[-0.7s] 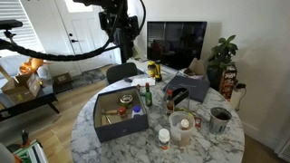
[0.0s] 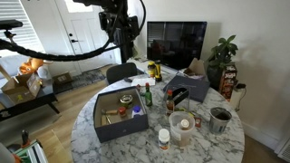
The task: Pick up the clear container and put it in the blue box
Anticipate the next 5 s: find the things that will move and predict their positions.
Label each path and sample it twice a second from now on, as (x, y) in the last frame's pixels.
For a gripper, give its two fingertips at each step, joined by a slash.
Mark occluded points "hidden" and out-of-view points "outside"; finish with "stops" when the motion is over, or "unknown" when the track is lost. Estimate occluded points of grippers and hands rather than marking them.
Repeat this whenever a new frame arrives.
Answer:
clear plastic container: (182, 129) (182, 129) (182, 129) (182, 129) (182, 129) (182, 129) (182, 129) (182, 129) (182, 128) (183, 123) (185, 119)
gripper: (132, 48)/(114, 43) (132, 48)/(114, 43) (132, 48)/(114, 43) (144, 53)/(129, 51) (166, 81)/(153, 75) (173, 84)/(159, 77) (186, 111)/(170, 102) (172, 112)/(157, 104) (174, 118)/(161, 112) (173, 122)/(167, 121) (174, 122)/(173, 122)

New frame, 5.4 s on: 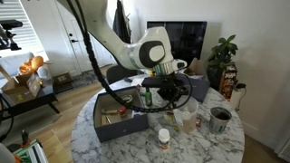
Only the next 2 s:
clear plastic container: (186, 115) (161, 102) (125, 99) (111, 94) (114, 104)
gripper: (175, 107)/(174, 107) (152, 92)/(151, 92) (112, 94)/(111, 94) (96, 84)/(95, 84) (102, 99)/(101, 99)

